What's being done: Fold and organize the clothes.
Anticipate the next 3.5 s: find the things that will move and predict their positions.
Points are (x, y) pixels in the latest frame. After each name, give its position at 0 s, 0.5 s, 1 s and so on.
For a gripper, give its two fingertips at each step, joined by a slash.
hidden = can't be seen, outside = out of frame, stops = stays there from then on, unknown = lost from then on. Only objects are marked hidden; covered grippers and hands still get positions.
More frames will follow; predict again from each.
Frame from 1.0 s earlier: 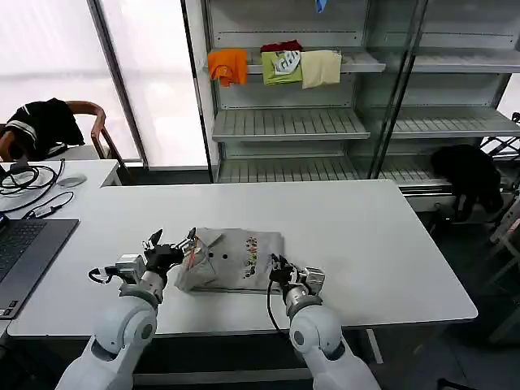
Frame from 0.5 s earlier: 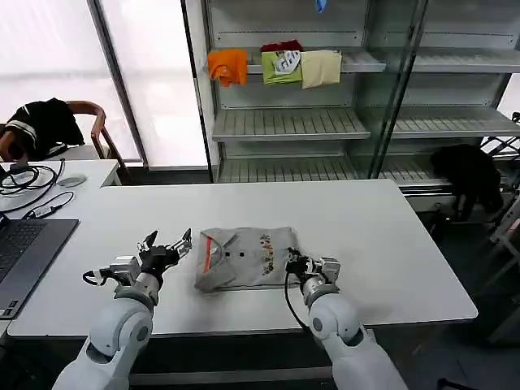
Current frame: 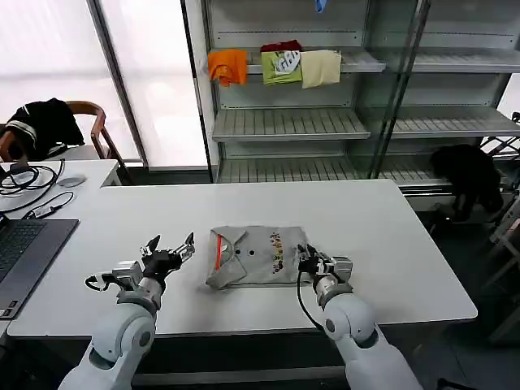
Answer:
robot's left gripper: (163, 234)/(192, 231) (166, 238)/(194, 235) (167, 242)/(196, 238) (166, 242)/(195, 239) (147, 235)/(177, 230) (137, 235)/(168, 230) stops
robot's right gripper: (289, 242)/(315, 241) (276, 244)/(304, 241) (275, 260)/(302, 258) (284, 256)/(312, 255) (330, 226)/(361, 225) (353, 219)/(384, 218) (355, 219)/(387, 218) (357, 218)/(390, 217)

